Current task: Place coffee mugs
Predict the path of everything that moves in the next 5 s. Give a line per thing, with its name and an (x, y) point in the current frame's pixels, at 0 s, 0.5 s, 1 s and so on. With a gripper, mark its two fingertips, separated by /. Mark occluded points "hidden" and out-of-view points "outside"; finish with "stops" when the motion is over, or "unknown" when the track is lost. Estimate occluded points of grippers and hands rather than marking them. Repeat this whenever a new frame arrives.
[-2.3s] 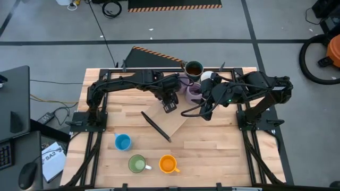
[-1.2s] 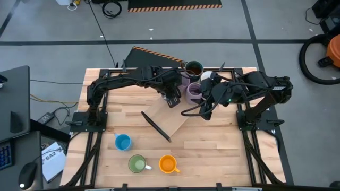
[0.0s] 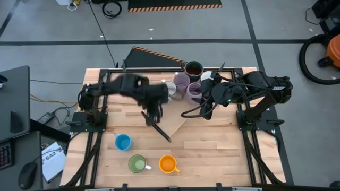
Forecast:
orange mug: (168, 164) (168, 164) (168, 164) (168, 164) hidden hidden (169, 163) (172, 161) (181, 153) (193, 139) (190, 117)
robot's left gripper: (158, 108)/(159, 115) (142, 132)/(143, 139) (140, 115)/(142, 122) (142, 98)/(143, 104) (135, 81)/(137, 88) (131, 79)/(133, 86) stops
robot's right gripper: (192, 99)/(195, 91) (192, 99)/(194, 91) (187, 112)/(188, 104) (171, 144)/(171, 135) (167, 168)/(167, 159) (168, 177)/(167, 167) (171, 176)/(170, 169) (174, 173)/(174, 171) (189, 169)/(188, 167) (196, 151)/(196, 149) (193, 125)/(193, 123)

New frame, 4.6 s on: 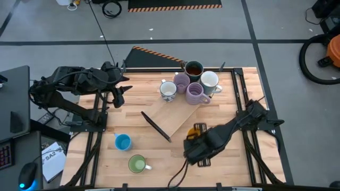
orange mug: (195, 137) (190, 114) (186, 102) (184, 102) stops
robot's left gripper: (130, 79)/(133, 86) (131, 79)/(134, 85) (131, 79)/(134, 85) (131, 79)/(134, 85) (131, 79)/(134, 85) (132, 82)/(135, 88) (129, 101)/(131, 107) (128, 118)/(130, 124) (124, 138)/(128, 142) (125, 145)/(129, 148) (127, 146)/(129, 149)
robot's right gripper: (197, 147)/(197, 145) (192, 122)/(192, 120) (186, 110)/(186, 109) (184, 112)/(184, 111) (183, 112)/(183, 110) (182, 113)/(183, 108) (180, 110)/(181, 104) (187, 109)/(188, 101) (195, 105)/(195, 98) stops

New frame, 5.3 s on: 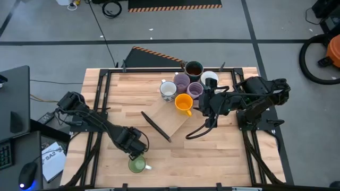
robot's left gripper: (127, 147)/(128, 147) (127, 126)/(127, 126) (135, 106)/(136, 107) (142, 106)/(142, 107) (153, 104)/(154, 104) (158, 111)/(158, 112) (159, 112)/(159, 112) (158, 112)/(160, 114) (158, 114)/(161, 118) (159, 111)/(162, 116) (157, 109)/(160, 114)

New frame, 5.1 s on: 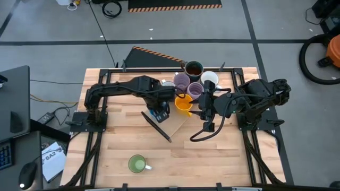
robot's left gripper: (156, 108)/(159, 112) (154, 106)/(157, 110) (154, 105)/(158, 109) (154, 103)/(158, 107) (154, 105)/(157, 109) (152, 101)/(156, 105) (153, 118)/(154, 124) (139, 151)/(137, 158) (132, 163)/(130, 170) (133, 163)/(132, 168) (134, 154)/(134, 158)
robot's right gripper: (189, 112)/(190, 103) (189, 112)/(190, 104) (189, 112)/(189, 103) (189, 111)/(189, 103) (189, 111)/(189, 102) (188, 109)/(189, 101) (182, 118)/(182, 109) (180, 119)/(182, 112) (173, 133)/(176, 127) (169, 137)/(172, 131) (168, 137)/(171, 131)

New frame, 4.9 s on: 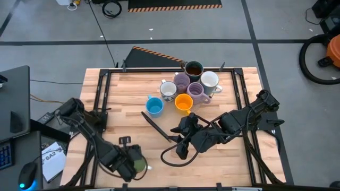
green and white mug: (138, 164) (142, 163) (147, 161) (151, 159) (163, 158) (171, 151) (174, 139) (171, 124) stops
robot's left gripper: (133, 154)/(133, 159) (134, 153)/(135, 160) (140, 155)/(141, 158) (150, 153)/(150, 153) (160, 150)/(160, 151) (169, 142)/(169, 142) (173, 128)/(173, 129) (170, 111)/(170, 112) (169, 111)/(169, 111) (172, 113)/(172, 113) (171, 115)/(171, 115)
robot's right gripper: (168, 137)/(171, 131) (168, 137)/(171, 131) (169, 141)/(172, 135) (174, 143)/(176, 136) (187, 134)/(189, 127) (195, 124)/(198, 118) (200, 113)/(202, 107) (200, 110)/(203, 104) (200, 110)/(202, 104) stops

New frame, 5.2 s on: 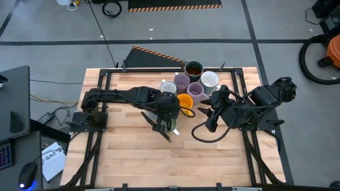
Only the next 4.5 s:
green and white mug: (168, 124) (170, 121) (170, 121) (170, 121) (170, 120) (171, 119) stops
robot's left gripper: (171, 116)/(171, 116) (172, 112)/(171, 115) (172, 109)/(171, 113) (172, 110)/(171, 112) (173, 111)/(173, 112) (174, 110)/(174, 111) (174, 109)/(174, 110) (175, 106)/(174, 110) (176, 105)/(175, 110) (172, 107)/(172, 110)

